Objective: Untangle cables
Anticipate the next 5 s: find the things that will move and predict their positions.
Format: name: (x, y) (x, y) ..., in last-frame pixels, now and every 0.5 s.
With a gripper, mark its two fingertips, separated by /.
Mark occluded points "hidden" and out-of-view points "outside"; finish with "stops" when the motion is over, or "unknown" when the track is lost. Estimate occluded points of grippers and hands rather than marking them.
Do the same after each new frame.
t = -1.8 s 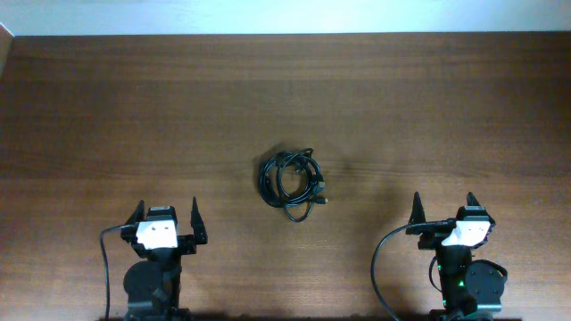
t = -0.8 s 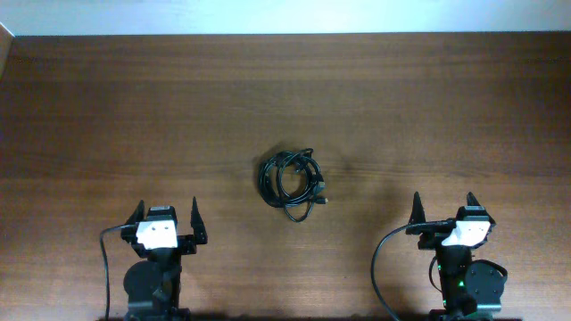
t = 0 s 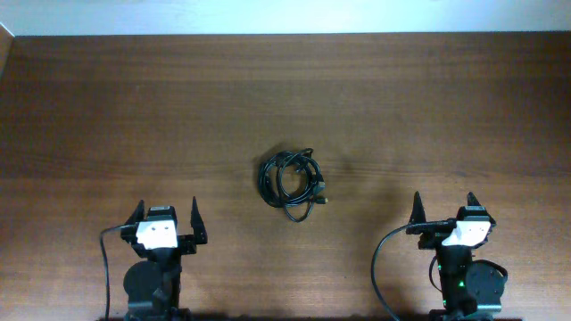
short black cable: (293, 182) (293, 182) (293, 182) (293, 182) (293, 182) (288, 185) (286, 187) (281, 137) (264, 108) (268, 85) (273, 66)
long black cable: (291, 180) (291, 180) (291, 180) (291, 180) (291, 180) (285, 183) (282, 184) (275, 134) (255, 106) (261, 91) (273, 77)
black USB cable: (289, 179) (289, 179) (289, 179) (289, 179) (289, 179) (283, 182) (280, 183) (274, 134) (254, 107) (259, 94) (272, 81)
robot's left gripper: (145, 202)/(194, 199) (134, 179)/(194, 188) (188, 189)/(235, 216) (169, 198)/(218, 205) (165, 172)/(216, 181) (164, 171)/(215, 179) (164, 171)/(215, 180) (164, 171)/(215, 179) (175, 159)/(223, 173) (206, 140)/(244, 164) (217, 120)/(256, 148)
robot's right gripper: (418, 194)/(467, 194) (446, 178)/(510, 174) (443, 208)/(503, 198) (427, 178)/(481, 164) (328, 140)/(360, 125) (303, 173)/(305, 172) (306, 168)/(306, 167) (286, 119)/(286, 119) (252, 54)/(252, 54) (261, 15)/(261, 15) outside

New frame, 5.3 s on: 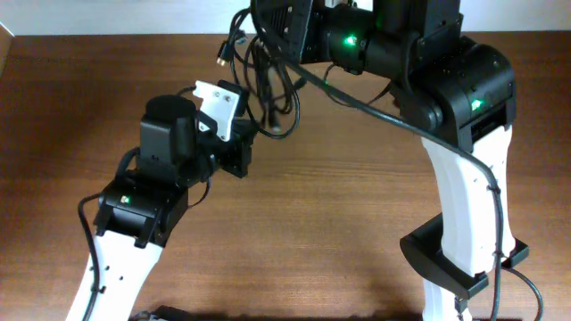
short black cable: (263, 78) (270, 71) (359, 74) (426, 123) (425, 124) (422, 108) (424, 54) hidden (562, 163) (550, 157) (552, 140)
long black cable: (269, 84) (231, 108) (217, 117) (211, 132) (218, 152) (219, 157) (223, 170) (229, 178) (240, 189) (272, 234) (272, 234)
black USB cable: (269, 86) (231, 111) (214, 118) (204, 126) (213, 139) (215, 144) (220, 156) (226, 163) (232, 176) (243, 225) (243, 225)
robot's left gripper: (259, 125)/(259, 125) (224, 120)/(236, 124) (194, 144)/(197, 145) (195, 145)/(198, 146) (203, 144)/(208, 146) (204, 148)/(210, 149) (205, 155)/(209, 156) (210, 160)/(215, 161) (223, 163)/(229, 164) (200, 155)/(249, 167) (198, 158)/(249, 169)
robot's right gripper: (257, 14)/(257, 14) (230, 16)/(230, 16) outside (477, 46)/(504, 61) (432, 100)/(454, 111) (433, 104)/(433, 104) outside outside outside (567, 116)/outside outside

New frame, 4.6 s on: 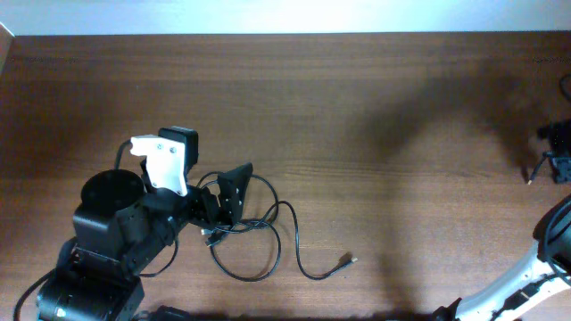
short black cable: (550, 157) (553, 134) (557, 111) stops
long black cable: (272, 234) (272, 234) (272, 234) (272, 234) (272, 234) (279, 223) (269, 131) (263, 90) (266, 92) (269, 93) (286, 89)
black USB cable: (243, 225) (243, 225) (243, 225) (243, 225) (243, 225) (244, 226) (258, 165) (269, 139) (274, 148) (280, 156) (266, 173)
robot's left gripper: (198, 153)/(250, 166) (199, 161)/(249, 170) (189, 154)/(241, 161) (175, 161)/(229, 162) (175, 167)/(229, 167) (172, 163)/(226, 162) (171, 163)/(225, 162) (180, 162)/(231, 157) (201, 113)/(233, 112) (238, 113)/(274, 118) (256, 109)/(256, 109)
robot's right gripper: (541, 141)/(555, 175) outside outside (443, 110)/(499, 92) (365, 216)/(398, 188) (298, 216)/(303, 213) (256, 76)/(256, 76) (258, 0)/(258, 0) outside outside outside

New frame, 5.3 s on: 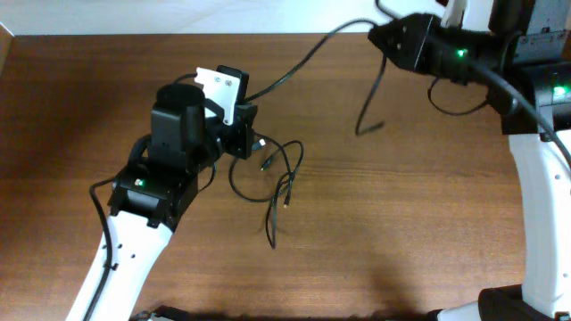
long black cable: (312, 85) (272, 156) (267, 136) (263, 120) (263, 122) (262, 128) (266, 119) (260, 113) (312, 82) (402, 57) (490, 85)
black USB cable: (268, 178) (223, 169) (218, 188) (214, 202) stops
robot's left gripper: (252, 110)/(254, 111) (224, 75)/(244, 76) (209, 42)/(228, 38) (235, 28)/(256, 28) (239, 0)/(267, 4) outside outside outside outside (230, 18)/(292, 22) (217, 43)/(278, 47)
robot's right gripper: (369, 35)/(373, 36) (326, 129)/(334, 95) (285, 141)/(281, 92) (270, 112)/(279, 66) (265, 95)/(277, 48) (244, 102)/(242, 86) (238, 115)/(232, 78) (234, 104)/(232, 89) (315, 43)/(315, 42) (503, 34)/(503, 34) outside

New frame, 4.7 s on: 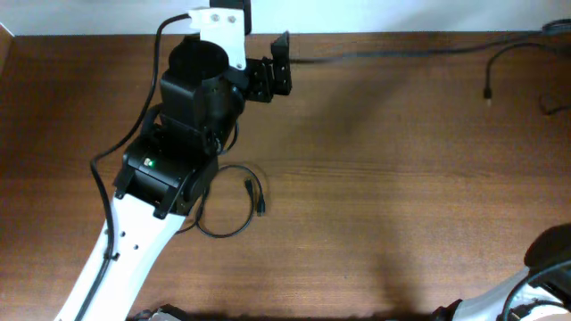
long black cable: (455, 55) (514, 104) (534, 140) (498, 157) (502, 151) (526, 129) hidden hidden (562, 156) stops
robot's left gripper: (224, 30)/(285, 35) (215, 58)/(273, 64) (214, 65)/(272, 72) (214, 71)/(272, 77) (214, 71)/(272, 77) (214, 72)/(272, 77) (214, 73)/(271, 79) (176, 98)/(223, 92) (151, 197)/(198, 173) (131, 273)/(141, 226) (145, 211)/(145, 211)
robot's right gripper: (569, 49)/(569, 49) outside outside outside (498, 140)/(521, 167) (491, 140)/(491, 141) outside (431, 54)/(458, 51) (329, 92)/(365, 71) (326, 108)/(362, 90) (317, 113)/(349, 96)

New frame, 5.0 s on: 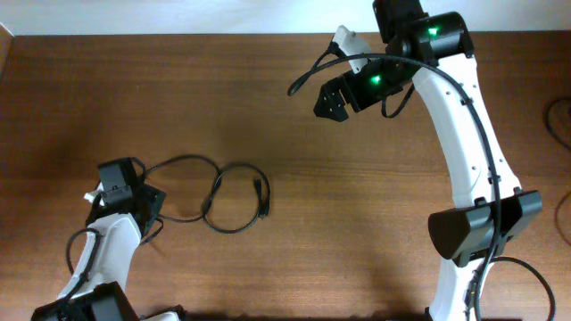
black USB cable: (213, 193) (220, 178) (227, 170) (234, 178) (234, 178) (238, 168) (253, 131) (273, 111) (273, 89) (288, 58) (321, 51)
robot's left gripper: (148, 209)/(148, 209) (215, 82)/(215, 82) (228, 58)/(234, 62) (228, 121)/(256, 127) (213, 162)/(247, 158) (263, 176)/(289, 183) (248, 104)/(248, 104) (261, 74)/(261, 74) (248, 70)/(248, 70) (303, 38)/(303, 38) (356, 114)/(356, 114)
robot's right gripper: (317, 112)/(349, 95) (313, 133)/(320, 105) (302, 109)/(296, 78) (349, 71)/(378, 66) (363, 64)/(397, 71) (363, 67)/(398, 72) (362, 78)/(392, 56) (307, 87)/(314, 40) (275, 45)/(300, 22) (286, 43)/(298, 6) outside

